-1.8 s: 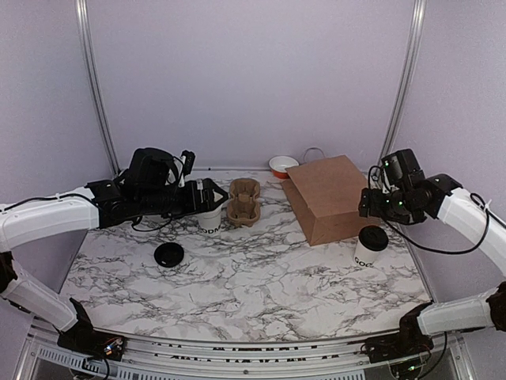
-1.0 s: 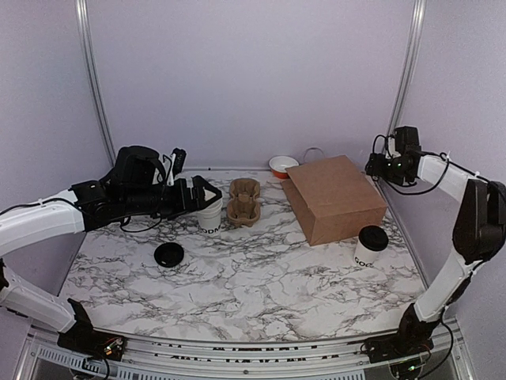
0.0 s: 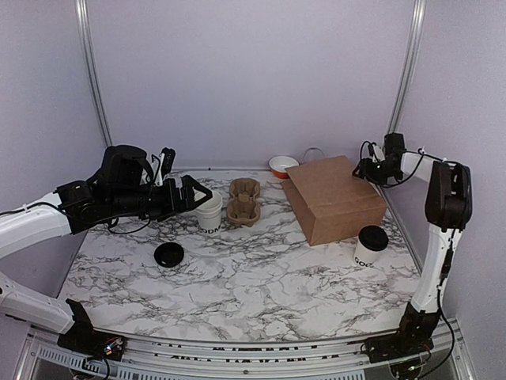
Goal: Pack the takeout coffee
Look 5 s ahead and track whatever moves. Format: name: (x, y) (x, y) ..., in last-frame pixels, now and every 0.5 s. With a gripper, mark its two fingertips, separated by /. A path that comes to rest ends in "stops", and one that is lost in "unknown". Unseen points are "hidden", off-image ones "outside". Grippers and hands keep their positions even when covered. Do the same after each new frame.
brown paper bag: (332, 199) (325, 198) (320, 203) (321, 203) (321, 203) (321, 201) (321, 201) (321, 201) (321, 201) (320, 198) (310, 195)
robot's right gripper: (354, 174)/(366, 179) (336, 166)/(349, 169) (324, 171)/(340, 173) (309, 168)/(329, 165) (275, 184)/(291, 178) (277, 195)/(290, 186) (281, 193)/(291, 185) (281, 196)/(288, 190) (285, 193)/(286, 192) (287, 181)/(287, 181) (295, 144)/(295, 144)

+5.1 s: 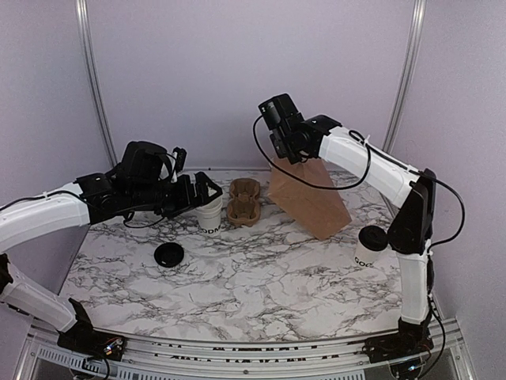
brown paper bag: (308, 195) (293, 182) (285, 189) (289, 195) (292, 198) (293, 200) (292, 203) (289, 213) (289, 228) (290, 234) (279, 239)
robot's left gripper: (194, 203)/(221, 192) (198, 167)/(224, 151) (196, 158)/(219, 141) (207, 162)/(221, 140) (224, 137)/(233, 115) (239, 134)/(248, 116) (247, 131)/(253, 118) (256, 129)/(256, 129) (263, 134)/(263, 134) (261, 146)/(261, 146) (253, 158)/(253, 158)
robot's right gripper: (297, 138)/(297, 138) (296, 136)/(296, 136) (297, 167)/(297, 167) (305, 179)/(305, 179) (306, 184)/(306, 184) (303, 186)/(303, 186) (302, 190)/(302, 190) (296, 191)/(304, 189) (288, 171)/(323, 168) (326, 138)/(354, 150) (334, 129)/(363, 144)

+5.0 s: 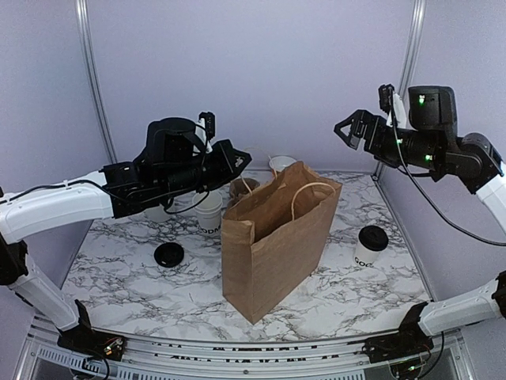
brown paper bag: (279, 239) (274, 238) (274, 238) (276, 237) (287, 233) (299, 229) (305, 225) stops
robot's left gripper: (249, 159)/(249, 159) (236, 168)/(249, 161) (188, 170)/(211, 159) (180, 271)/(196, 275) (206, 294)/(219, 303) (246, 284)/(259, 292) (266, 273)/(280, 280) (248, 258)/(264, 267) (230, 222)/(248, 224) (230, 236)/(249, 238) (220, 232)/(238, 233)
robot's right gripper: (336, 128)/(364, 143) (329, 143)/(355, 158) (345, 183)/(371, 195) (344, 183)/(368, 193) (343, 184)/(367, 192) (345, 181)/(370, 188) (349, 176)/(375, 183) (361, 164)/(387, 173) stops

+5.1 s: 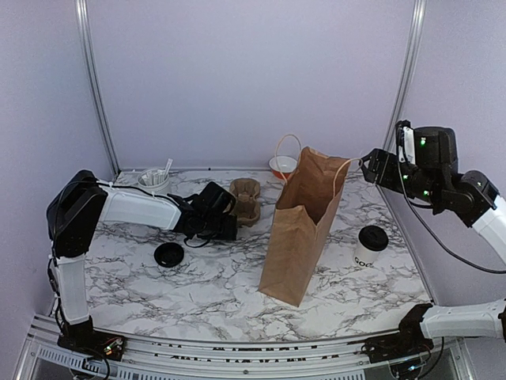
cardboard cup carrier: (244, 203) (244, 203) (244, 203) (244, 203) (244, 203) (244, 203) (245, 203) (245, 203) (244, 205) (239, 213) (236, 217)
robot's left gripper: (217, 230)/(235, 230) (204, 220)/(221, 219) (215, 218)/(230, 217) (224, 204)/(238, 201) (226, 208)/(238, 206) (227, 209)/(236, 207) (227, 209)/(234, 208) (228, 209)/(233, 208) (229, 206)/(232, 206) (222, 218)/(224, 218) (216, 229)/(226, 228)
robot's right gripper: (362, 161)/(387, 171) (361, 162)/(386, 172) (359, 166)/(385, 175) (359, 166)/(384, 176) (360, 165)/(385, 175) (360, 166)/(386, 175) (360, 166)/(386, 175) (360, 166)/(386, 175) (360, 166)/(386, 175) (359, 166)/(384, 175) (354, 168)/(379, 177)

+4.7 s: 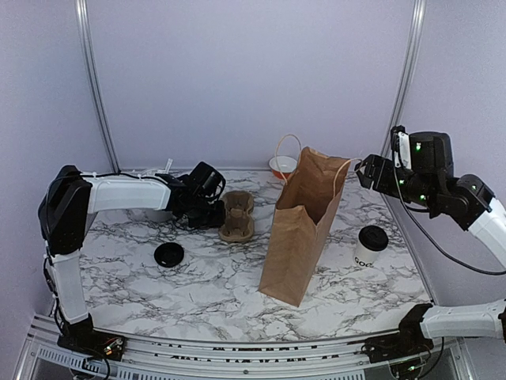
robot's left gripper: (217, 224)/(222, 224) (225, 228)/(236, 228) (243, 225)/(256, 226) (245, 228)/(258, 230) (246, 231)/(256, 233) (247, 231)/(253, 232) (248, 227)/(252, 228) (248, 226)/(252, 227) (249, 229)/(254, 229) stops

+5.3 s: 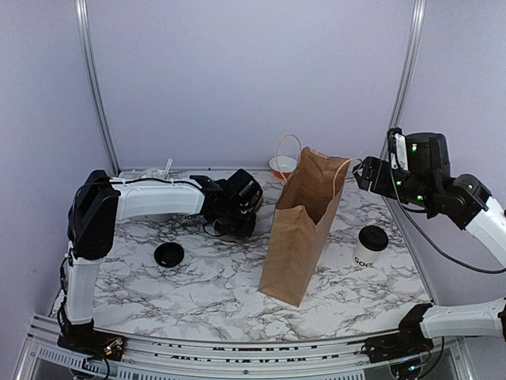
robot's left gripper: (243, 232)/(246, 233) (238, 228)/(240, 229) (233, 227)/(236, 228) (231, 227)/(234, 228) (231, 227)/(237, 230) (234, 214)/(245, 216) (248, 210)/(258, 212) (245, 209)/(254, 212) (243, 215)/(252, 218) (244, 215)/(248, 217) (244, 215)/(247, 216)

